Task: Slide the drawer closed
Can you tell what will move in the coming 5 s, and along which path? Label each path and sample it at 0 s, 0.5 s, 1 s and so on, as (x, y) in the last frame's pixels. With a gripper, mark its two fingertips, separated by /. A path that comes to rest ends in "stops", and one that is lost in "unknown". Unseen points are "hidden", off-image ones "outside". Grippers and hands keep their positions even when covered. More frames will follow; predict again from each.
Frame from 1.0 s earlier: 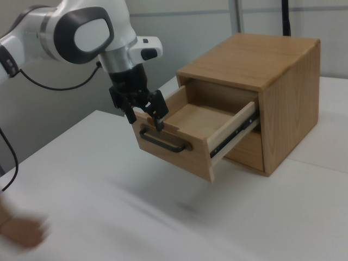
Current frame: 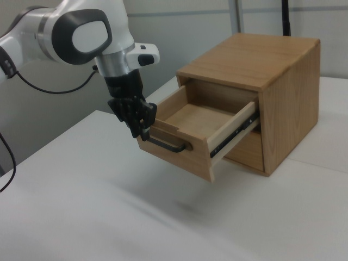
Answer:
wooden drawer with black handle: (195, 126) (195, 126) (195, 126) (200, 121) (213, 110) (225, 98) (235, 89) stops
gripper: (147, 139)/(137, 136) (145, 149)/(145, 149) (153, 158)/(153, 158) (166, 149)/(166, 149) (185, 137)/(185, 137) (203, 119)/(203, 119) (214, 109)/(213, 109) (215, 110)/(214, 109) (198, 113)/(198, 113) (145, 134)/(141, 133) (141, 135)/(123, 130)

